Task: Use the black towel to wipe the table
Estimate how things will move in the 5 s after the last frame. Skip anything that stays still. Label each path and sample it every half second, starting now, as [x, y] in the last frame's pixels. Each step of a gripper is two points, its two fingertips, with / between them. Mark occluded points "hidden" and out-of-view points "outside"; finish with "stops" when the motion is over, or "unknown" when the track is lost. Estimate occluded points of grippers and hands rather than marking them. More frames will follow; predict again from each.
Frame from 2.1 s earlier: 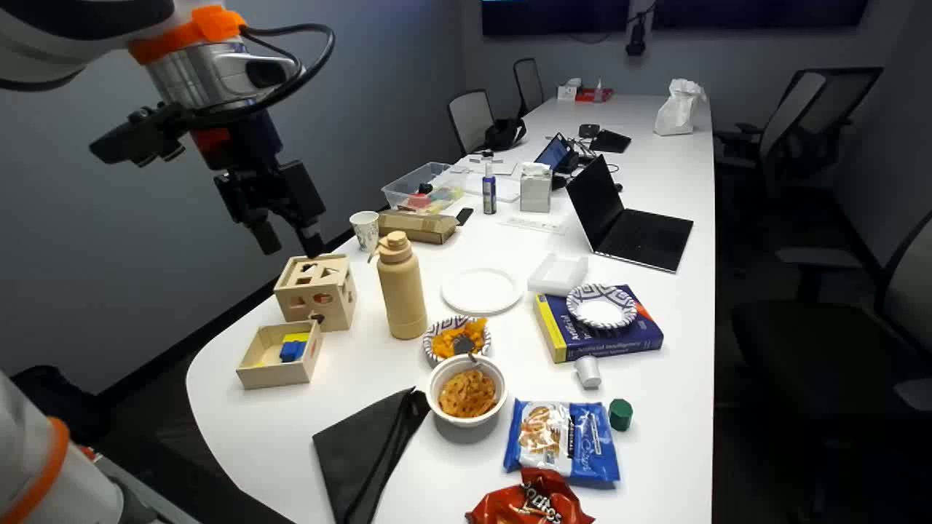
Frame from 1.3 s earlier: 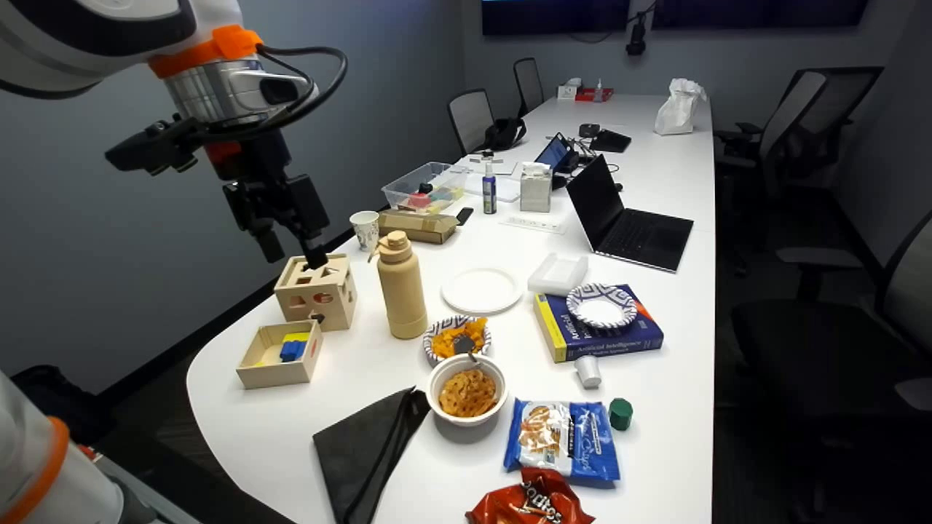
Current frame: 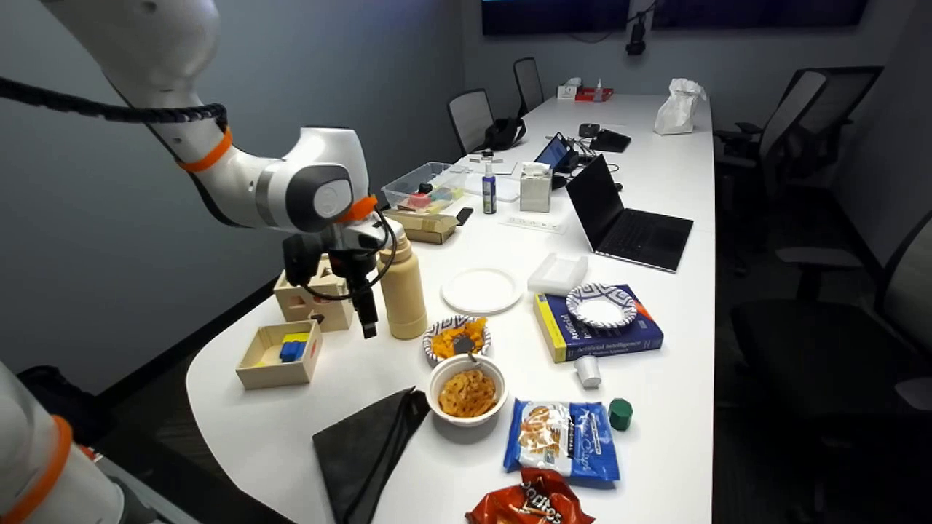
black towel: [366, 450] [366, 450] [366, 450] [366, 450] [366, 450] [367, 449] [370, 444] [374, 418] [370, 416] [360, 439] [364, 445]
gripper: [371, 334]/[360, 310] [383, 361]/[382, 336] [396, 384]/[402, 359] [396, 401]/[405, 375] [403, 405]/[411, 384] [407, 402]/[410, 396] [406, 387]/[406, 385] [399, 358]/[399, 356] [384, 358]/[384, 356] [366, 389]/[367, 387] [380, 390]/[382, 388]

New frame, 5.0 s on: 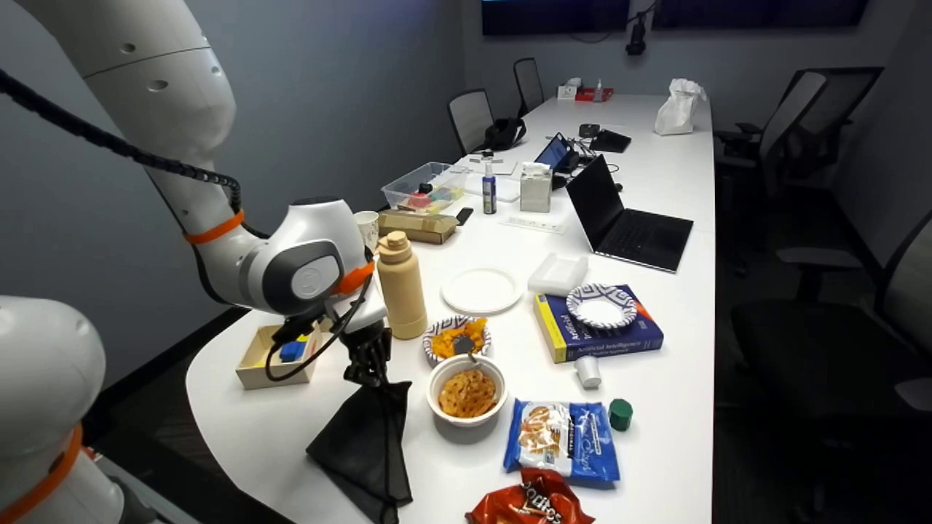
black towel: [364, 445] [379, 425] [392, 407] stops
gripper: [380, 390]/[382, 388] [393, 386]/[394, 384] [403, 344]/[404, 342] [398, 337]/[398, 335] [398, 358]/[399, 355] [396, 383]/[397, 380] [393, 409]/[394, 406] [401, 424]/[406, 415] [391, 433]/[407, 403] [385, 400]/[399, 364] [390, 406]/[403, 369]

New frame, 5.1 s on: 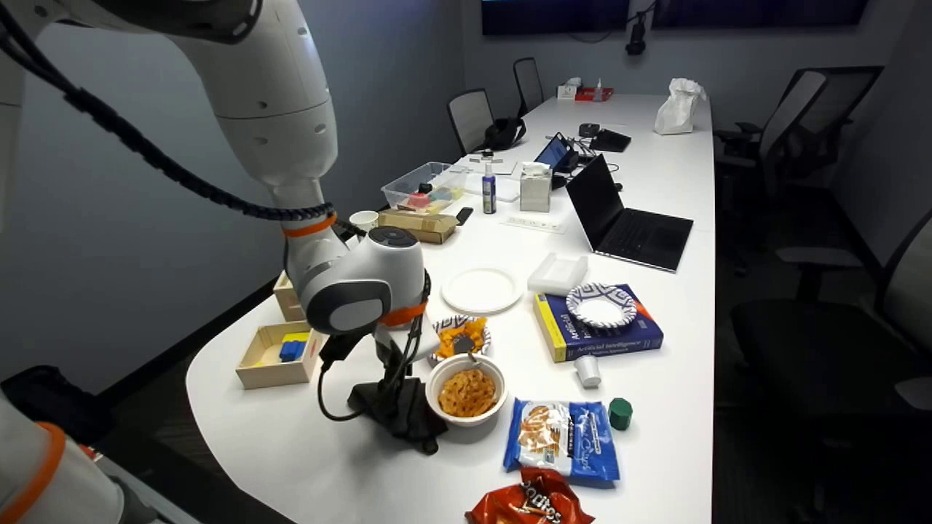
black towel: [398, 410] [398, 407] [392, 394] [374, 383] [355, 383] [353, 404] [367, 411] [353, 406] [338, 402] [322, 429] [349, 428]
gripper: [393, 412]/[406, 376] [399, 421]/[408, 388] [401, 401]/[403, 389] [376, 380]/[376, 374] [359, 386]/[359, 380] [350, 416]/[352, 409] [381, 410]/[383, 402] [373, 383]/[374, 377] [344, 397]/[345, 390] [317, 437]/[322, 430] [356, 454]/[360, 446]

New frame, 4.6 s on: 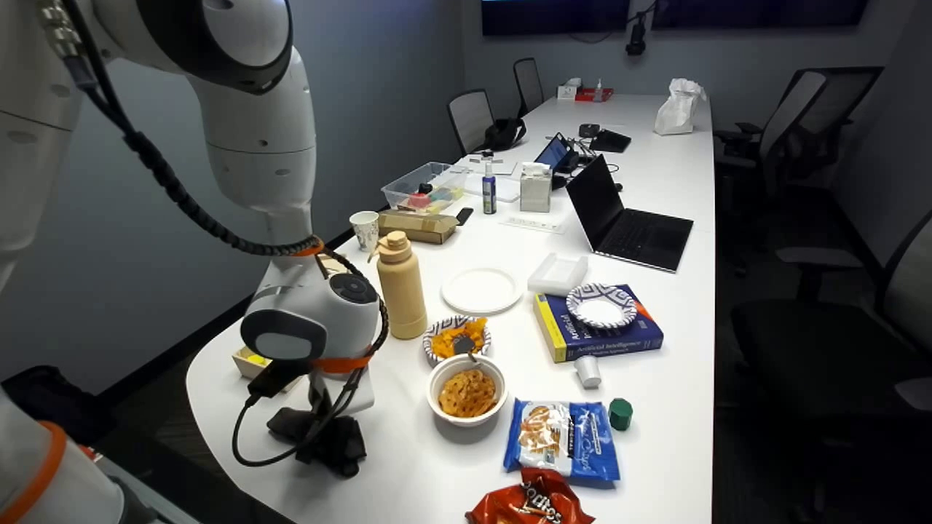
black towel: [319, 438] [356, 425] [369, 418] [352, 440] [366, 477] [422, 461] [417, 437] [374, 427] [358, 399] [361, 382] [342, 380]
white bowl of pretzels: [466, 390] [466, 390] [466, 390] [466, 390] [466, 390] [471, 386] [482, 373] stops
gripper: [319, 446]/[324, 438] [366, 448]/[370, 440] [373, 421]/[375, 414] [344, 448]/[346, 440] [363, 483]/[368, 474] [421, 465]/[425, 456] [416, 442]/[419, 434] [377, 435]/[379, 427] [361, 408]/[361, 400] [365, 390]/[363, 384] [347, 384]/[345, 378]

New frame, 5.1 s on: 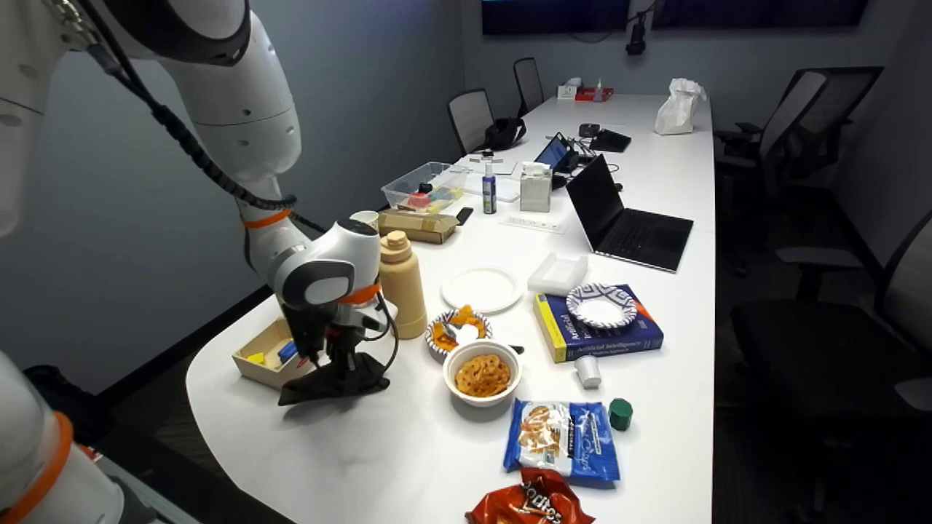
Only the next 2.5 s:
black towel: [336, 380] [324, 414] [372, 436] [415, 449] [417, 453] [419, 457]
gripper: [340, 387]/[338, 381] [320, 424]/[320, 417] [378, 439]/[381, 430] [412, 456]/[417, 447] [415, 459]/[426, 440] [396, 460]/[422, 416]

